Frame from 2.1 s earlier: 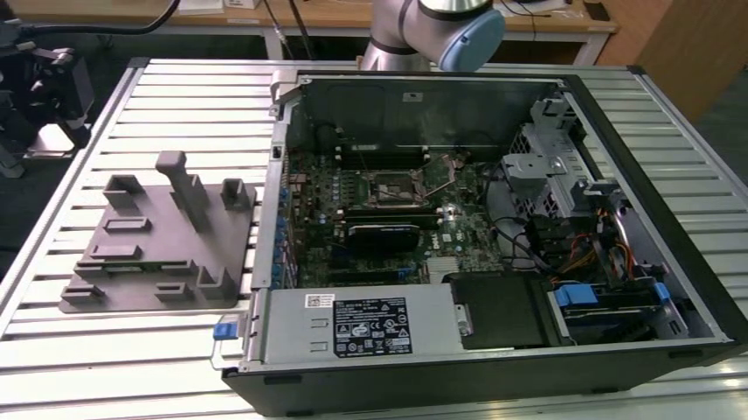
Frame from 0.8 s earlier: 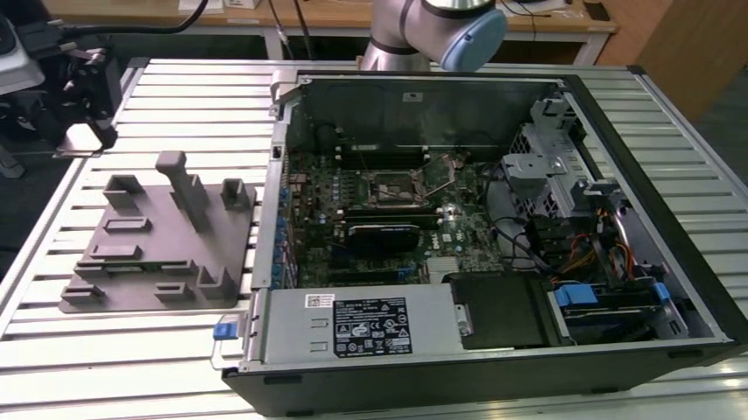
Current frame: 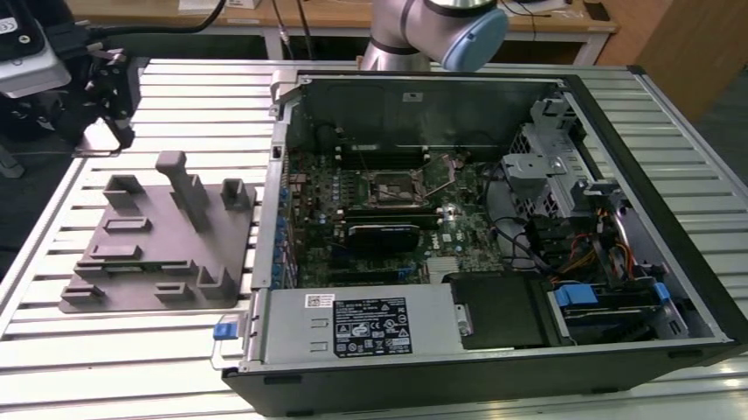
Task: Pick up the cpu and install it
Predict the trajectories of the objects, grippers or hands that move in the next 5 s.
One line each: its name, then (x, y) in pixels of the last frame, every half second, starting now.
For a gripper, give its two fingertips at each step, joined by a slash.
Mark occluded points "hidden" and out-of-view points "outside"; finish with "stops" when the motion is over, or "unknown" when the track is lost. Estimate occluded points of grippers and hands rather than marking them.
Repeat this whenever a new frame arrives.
square silver CPU: (97, 139) (108, 139) (119, 138) (130, 138) (140, 138) (150, 138) (161, 138) (172, 138) (183, 138) (194, 138) (205, 138)
gripper: (132, 150)/(89, 151) (142, 150)/(99, 150) (152, 150)/(110, 150) (162, 150)/(120, 150) (172, 150)/(130, 150) (182, 150)/(140, 150) (192, 150)/(151, 150) (202, 150)/(161, 150) (213, 150)/(171, 150) (223, 150)/(182, 150) (233, 150)/(192, 150)

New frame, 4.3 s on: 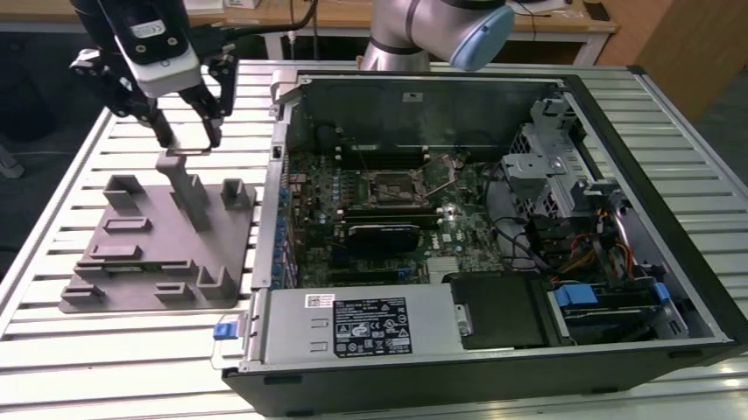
square silver CPU: (189, 138) (200, 138) (212, 138) (223, 137) (235, 136) (246, 136) (257, 136) (269, 136) (281, 136) (295, 136) (308, 136)
gripper: (219, 150)/(177, 150) (229, 150)/(188, 150) (239, 150)/(199, 150) (251, 150)/(210, 150) (262, 149)/(221, 150) (272, 149)/(232, 150) (283, 149)/(243, 149) (294, 149)/(255, 149) (306, 149)/(266, 149) (318, 149)/(279, 149) (331, 149)/(292, 149)

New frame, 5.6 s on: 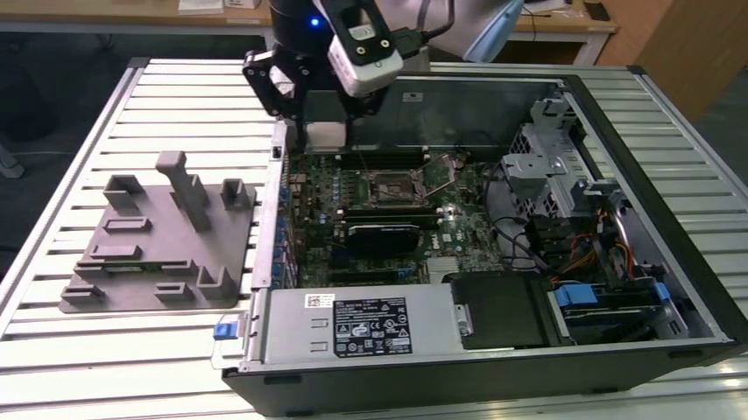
square silver CPU: (325, 135) (340, 135) (355, 135) (369, 135) (382, 135) (388, 138) (392, 140) (393, 145) (395, 150) (397, 153) (397, 156)
gripper: (347, 149)/(309, 149) (361, 149)/(323, 149) (375, 149)/(337, 149) (388, 148)/(350, 149) (400, 148)/(362, 149) (407, 149)/(370, 149) (409, 152)/(372, 152) (411, 156)/(374, 157) (412, 161)/(376, 161) (413, 165)/(378, 165) (413, 167)/(378, 167)

